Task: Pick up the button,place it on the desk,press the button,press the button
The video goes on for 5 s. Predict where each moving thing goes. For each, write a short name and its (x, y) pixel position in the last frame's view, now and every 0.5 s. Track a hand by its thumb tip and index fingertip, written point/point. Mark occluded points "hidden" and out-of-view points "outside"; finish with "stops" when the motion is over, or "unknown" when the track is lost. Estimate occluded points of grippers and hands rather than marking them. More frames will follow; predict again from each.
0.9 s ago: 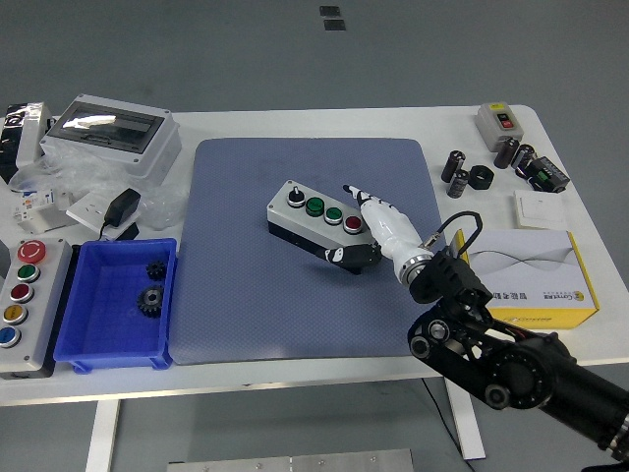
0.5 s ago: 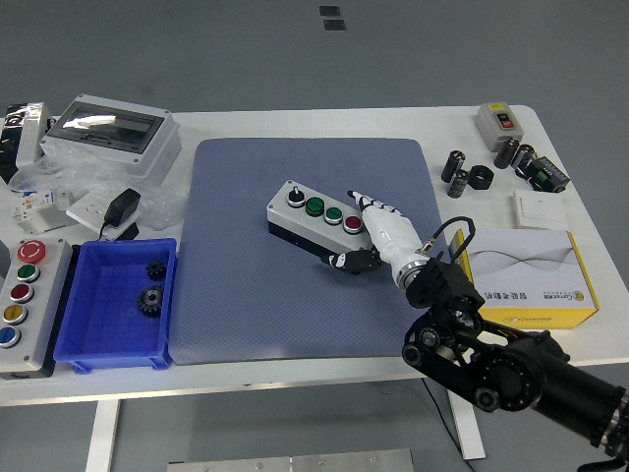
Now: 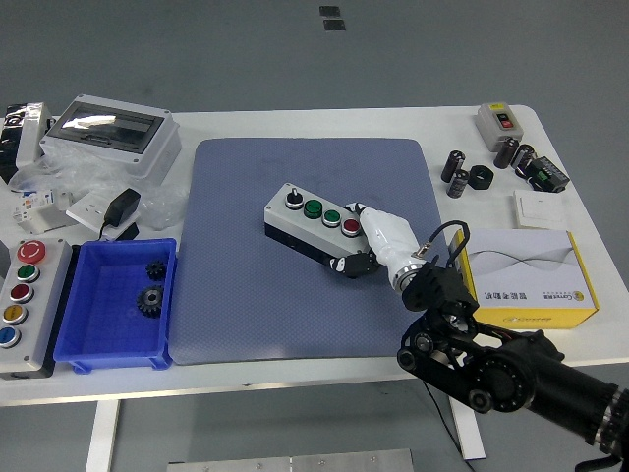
grey four-button control box: (318, 229) (312, 214) (300, 257) (303, 273) (311, 276) (315, 278) (318, 273) (321, 271) (323, 267) (323, 269) (322, 273)
white and black robot hand: (327, 262)/(347, 206) (322, 246)/(340, 190) (323, 284)/(319, 222) (327, 300)/(316, 240) (334, 302)/(323, 243) (338, 304)/(327, 244) (342, 297)/(327, 233) (349, 292)/(333, 232) (353, 283)/(335, 223) (353, 284)/(334, 224) (353, 290)/(333, 232)

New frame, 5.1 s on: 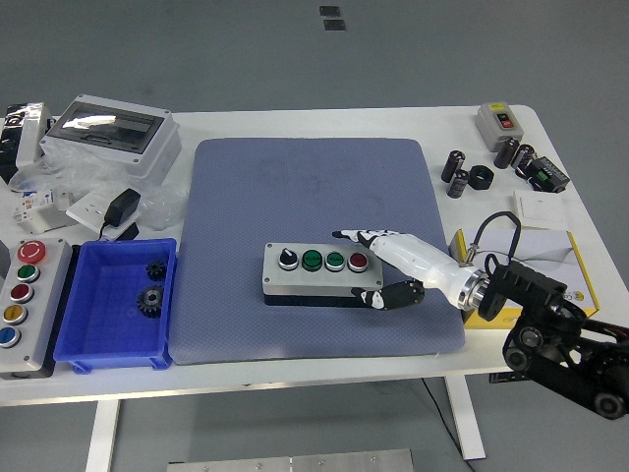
white and black robot hand: (353, 291)/(333, 234) (356, 302)/(333, 242) (400, 261)/(384, 196) (410, 275)/(390, 215) (389, 272)/(364, 245) (382, 277)/(358, 255) (373, 259)/(346, 237) (384, 229)/(363, 197) (424, 205)/(417, 154) (527, 147)/(474, 148) (525, 147)/(469, 148)

